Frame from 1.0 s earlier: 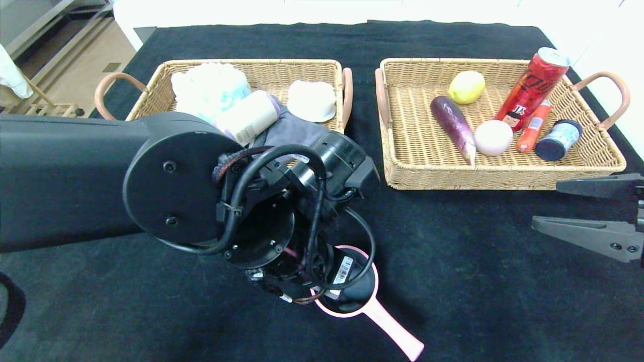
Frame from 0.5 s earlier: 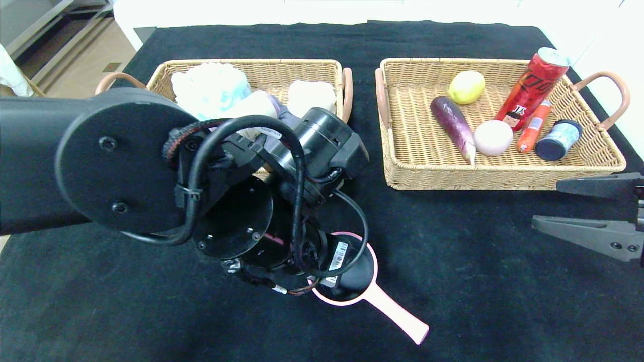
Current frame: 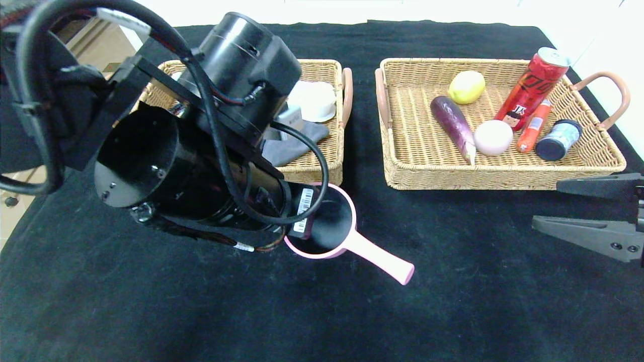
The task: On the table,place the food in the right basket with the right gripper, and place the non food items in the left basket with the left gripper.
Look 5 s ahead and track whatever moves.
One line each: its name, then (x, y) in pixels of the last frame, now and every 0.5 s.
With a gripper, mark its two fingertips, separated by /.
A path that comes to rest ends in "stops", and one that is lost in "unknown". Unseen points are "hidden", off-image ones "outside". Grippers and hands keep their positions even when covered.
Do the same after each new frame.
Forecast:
pink saucepan: (335, 229) (286, 146) (257, 85) (250, 64) (248, 54) (247, 52) (248, 64) (252, 82) stops
left gripper: (308, 225)/(298, 220) (264, 145)/(255, 139) (237, 86)/(229, 81) (231, 68)/(223, 63) (230, 61)/(222, 56) (231, 61)/(223, 56) (235, 67)/(223, 55) (242, 76)/(221, 51) (245, 77)/(217, 52) (249, 82)/(210, 53) (242, 103)/(192, 69)
right gripper: (532, 223)/(556, 186) (532, 222)/(556, 186) (532, 223)/(556, 186) (530, 221)/(555, 184) (529, 219)/(554, 184) (529, 220)/(553, 185) (528, 221)/(553, 185) (528, 221)/(552, 186) (528, 221)/(552, 186) (529, 220)/(555, 185) (535, 210)/(568, 182)

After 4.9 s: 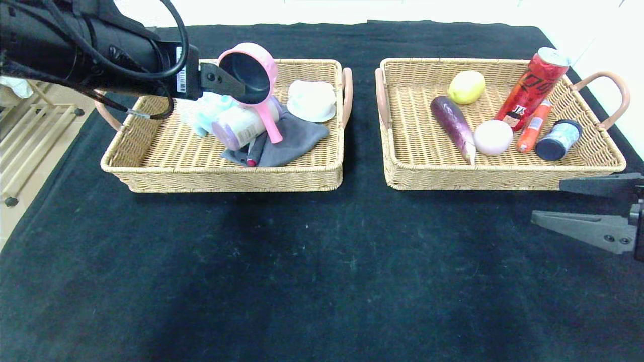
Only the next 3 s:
left gripper: (245, 89)/(199, 54) (232, 139)/(171, 109) (169, 198)/(101, 164) (88, 248)/(17, 202) outside outside outside
right gripper: (531, 216)/(558, 185) (545, 193)/(593, 174) (567, 191)/(621, 178) outside outside outside outside

